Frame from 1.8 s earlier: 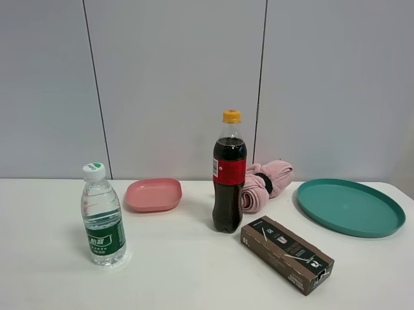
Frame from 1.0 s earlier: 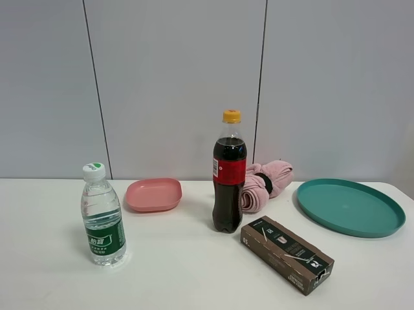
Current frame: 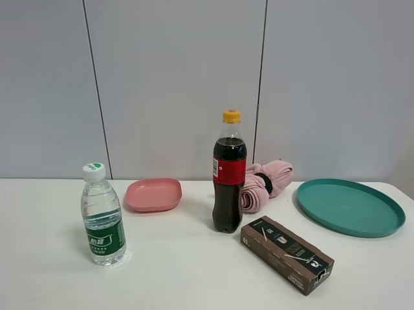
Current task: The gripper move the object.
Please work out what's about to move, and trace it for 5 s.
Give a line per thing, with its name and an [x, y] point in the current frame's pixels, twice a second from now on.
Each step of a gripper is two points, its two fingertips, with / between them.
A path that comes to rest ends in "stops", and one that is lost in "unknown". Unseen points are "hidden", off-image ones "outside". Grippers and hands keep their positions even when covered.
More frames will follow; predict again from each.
black robot gripper: outside outside outside outside outside [29, 87]/[139, 74] [39, 167]/[139, 145] [46, 185]/[143, 162] [51, 222]/[141, 192] [55, 235]/[140, 202] [61, 233]/[143, 200]

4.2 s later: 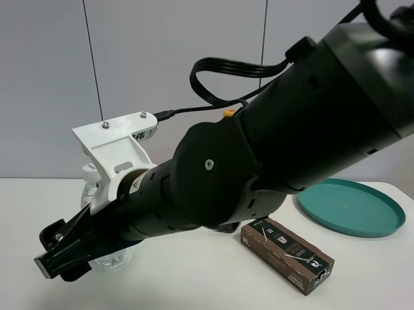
black robot gripper: [52, 236]/[139, 203] [58, 234]/[142, 201] [63, 232]/[144, 198] [73, 226]/[152, 194] [87, 213]/[166, 187] [95, 206]/[174, 185] [88, 210]/[167, 185] [83, 213]/[161, 187] [78, 214]/[156, 189] [74, 216]/[152, 191] [68, 220]/[145, 194]

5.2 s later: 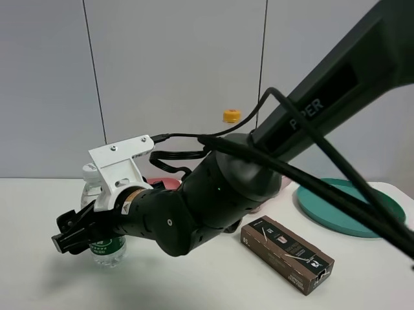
clear water bottle with green label: [103, 216] [103, 216] [103, 216] [104, 215] [106, 214] [107, 182] [108, 128] [109, 75] [152, 42] [227, 26] [302, 9]
black robot gripper: [66, 221]/[142, 196] [71, 221]/[145, 197] [77, 223]/[148, 199] [81, 217]/[134, 204] [83, 214]/[126, 206] [83, 181]/[126, 173] [81, 126]/[129, 118] [79, 71]/[131, 63] outside outside outside

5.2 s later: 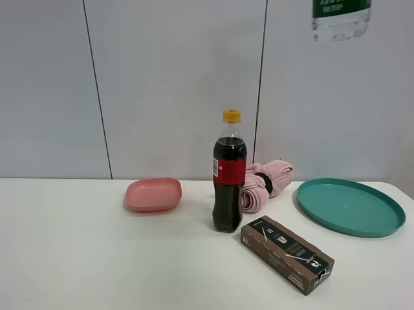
clear water bottle with green label: [341, 3] [409, 13] [409, 10] [404, 6] hidden hidden hidden hidden hidden [409, 103] [360, 109]
black robot gripper: outside outside outside outside outside outside outside outside outside [383, 98]/[413, 87] [326, 115]/[374, 103]

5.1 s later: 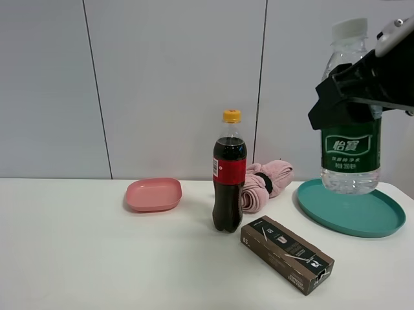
clear water bottle with green label: [351, 110] [383, 83] hidden hidden [403, 154] [398, 153] [385, 151] [364, 150] [352, 161] [341, 173] [342, 174]
black robot gripper: [314, 119]/[366, 106] [350, 91]/[397, 81] outside outside [386, 145]/[413, 143] [378, 149]/[408, 145] [364, 152]/[394, 146] [345, 152]/[372, 146] [335, 163]/[360, 156] [325, 174]/[350, 167] [324, 171]/[350, 166]

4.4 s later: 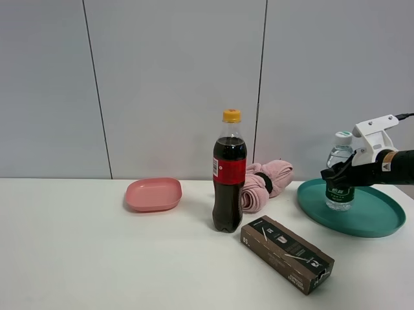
black robot gripper: [325, 175]/[350, 167] [325, 172]/[350, 166] [324, 169]/[350, 165] [324, 158]/[350, 153] [326, 134]/[350, 128] [329, 110]/[351, 101] [366, 70]/[388, 53] [375, 25]/[405, 8] [334, 36]/[392, 20] [390, 63]/[413, 45] outside

